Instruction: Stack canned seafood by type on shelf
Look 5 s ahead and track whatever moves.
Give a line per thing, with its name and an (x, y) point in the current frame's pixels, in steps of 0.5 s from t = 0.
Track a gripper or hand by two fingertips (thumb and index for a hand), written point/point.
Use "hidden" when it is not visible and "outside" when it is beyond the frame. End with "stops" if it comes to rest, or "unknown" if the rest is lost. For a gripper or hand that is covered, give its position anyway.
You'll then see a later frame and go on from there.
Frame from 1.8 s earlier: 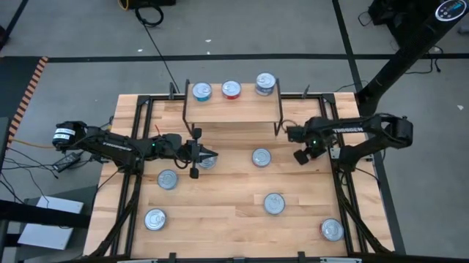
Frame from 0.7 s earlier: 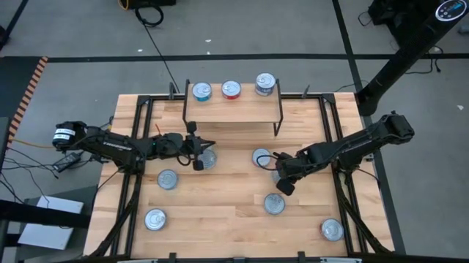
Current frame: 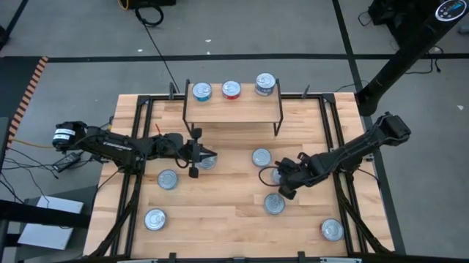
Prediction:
red-labeled can: (281, 176) hidden (281, 175) hidden hidden hidden (238, 194) (231, 195) (228, 192) (232, 181) (232, 175)
robot's right gripper: (287, 177)/(287, 176) (277, 185)/(279, 179) (275, 185)/(278, 179) (272, 183)/(276, 176) (273, 180)/(274, 179) (264, 185)/(264, 185) (237, 200)/(237, 200) (232, 201)/(232, 201) (232, 197)/(232, 197) (236, 194)/(237, 192) (237, 198)/(238, 194)

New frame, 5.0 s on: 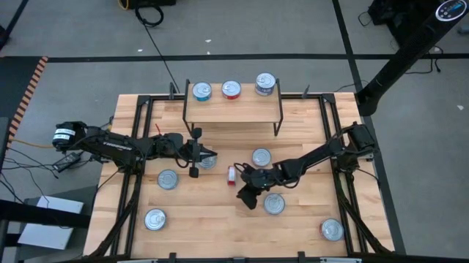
robot's left gripper: (217, 154)/(217, 155) (217, 159)/(217, 159) (216, 162)/(216, 162) (216, 165)/(216, 165) (216, 167)/(215, 167) (216, 166)/(216, 167) (222, 166)/(220, 172) (228, 167)/(225, 176) (229, 168)/(225, 181) (230, 169)/(226, 182) (232, 175)/(228, 185)
robot's right gripper: (237, 198)/(238, 194) (241, 187)/(243, 183) (240, 173)/(240, 173) (236, 174)/(237, 174) (228, 167)/(228, 167) (236, 176)/(237, 172) (248, 191)/(250, 182) (253, 197)/(254, 187) stops

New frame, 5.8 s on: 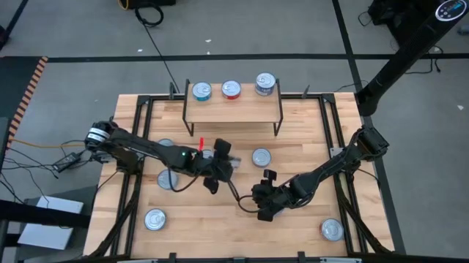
red-labeled can: (231, 164) (231, 123) (231, 97) (231, 83) stops
human hand: outside outside outside outside outside outside outside outside (309, 27)/(303, 30) (316, 53)/(312, 56) (324, 54)/(318, 58)
robot's left gripper: (232, 159)/(230, 165) (226, 120)/(226, 127) (230, 87)/(231, 94) (230, 83)/(231, 89) (230, 85)/(231, 94) (231, 86)/(231, 95) (229, 83)/(230, 94) (230, 84)/(232, 94) (241, 98)/(242, 100) (235, 116)/(235, 116) (223, 143)/(223, 143)
robot's right gripper: (253, 199)/(254, 190) (254, 201)/(255, 191) (254, 199)/(256, 190) (254, 198)/(255, 189) (254, 199)/(255, 189) (254, 199)/(255, 189) (254, 200)/(256, 190) (255, 200)/(256, 191) (253, 196)/(254, 191) (252, 185)/(252, 185) (253, 186)/(253, 186)

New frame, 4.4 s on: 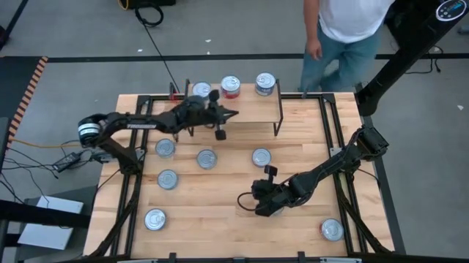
teal-labeled can: (207, 159) (207, 159) (207, 159) (207, 159) (207, 159) (207, 159) (207, 159) (208, 168) (218, 188) (222, 196) (223, 195)
human hand: (321, 56)/(317, 60) (316, 51)/(311, 53) (351, 67)/(345, 71) (344, 49)/(339, 51) (352, 74)/(347, 77) (326, 69)/(321, 72) (316, 66)/(311, 69) (337, 83)/(331, 84) (365, 83)/(359, 83) (388, 90)/(381, 90) (399, 100)/(391, 98)
robot's left gripper: (238, 112)/(238, 112) (225, 135)/(225, 135) (214, 160)/(214, 161) (203, 170)/(202, 171) (204, 171)/(204, 173) (205, 166)/(205, 172) (205, 165)/(204, 169) (206, 174)/(206, 174) (214, 196)/(214, 196) (218, 196)/(218, 196) (220, 196)/(220, 196)
robot's right gripper: (253, 188)/(253, 187) (252, 187)/(253, 185) (262, 187)/(262, 187) (258, 190)/(258, 190) (254, 183)/(254, 183) (259, 179)/(259, 179) (259, 181)/(259, 181) (259, 181)/(259, 181) (256, 184)/(256, 184) (253, 190)/(253, 189) (252, 190)/(252, 190)

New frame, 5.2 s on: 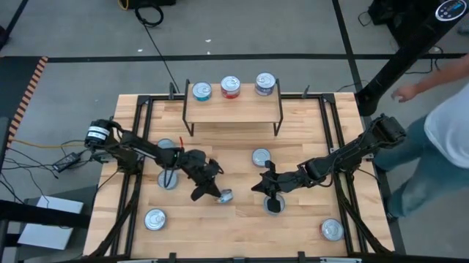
teal-labeled can: (224, 196) (225, 193) (226, 194) (226, 193) (229, 192) (231, 194) (234, 197) (237, 199) (237, 199) (234, 193) (225, 165)
human hand: (400, 102)/(392, 98) (432, 178)/(425, 175) (432, 140)/(424, 137) (435, 172)/(429, 169) (430, 156)/(424, 153) (427, 167)/(422, 165) (421, 163)/(415, 160) (427, 152)/(421, 148) (418, 162)/(413, 160) (405, 172)/(399, 169) (408, 189)/(401, 186)
robot's left gripper: (221, 196)/(221, 196) (222, 192)/(222, 192) (223, 190)/(222, 192) (224, 186)/(223, 189) (226, 182)/(225, 185) (231, 182)/(229, 186) (229, 186)/(225, 195) (233, 185)/(228, 197) (237, 193)/(231, 204) (235, 193)/(232, 199) (222, 163)/(221, 171)

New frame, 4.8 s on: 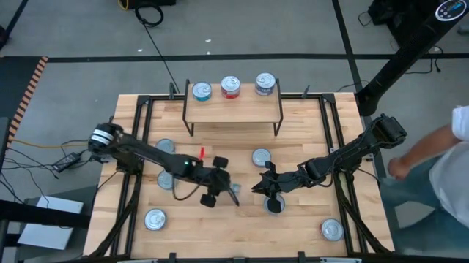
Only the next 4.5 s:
teal-labeled can: (232, 189) (214, 129) (202, 91) (201, 88) (202, 89) (202, 90) hidden hidden hidden (202, 88)
human hand: (397, 178)/(391, 175) (424, 206)/(417, 202) (432, 210)/(426, 207) (433, 210)/(427, 207) (438, 216)/(432, 212) (446, 197)/(440, 194) (452, 184)/(445, 178) (450, 165)/(443, 161) (447, 147)/(441, 144) (467, 140)/(464, 137)
robot's left gripper: (229, 182)/(227, 189) (209, 126)/(210, 133) (197, 92)/(199, 99) (198, 86)/(199, 92) (198, 86)/(199, 94) (196, 87)/(196, 97) (196, 85)/(197, 95) (194, 87)/(196, 98) (194, 87)/(196, 97) (192, 84)/(195, 94)

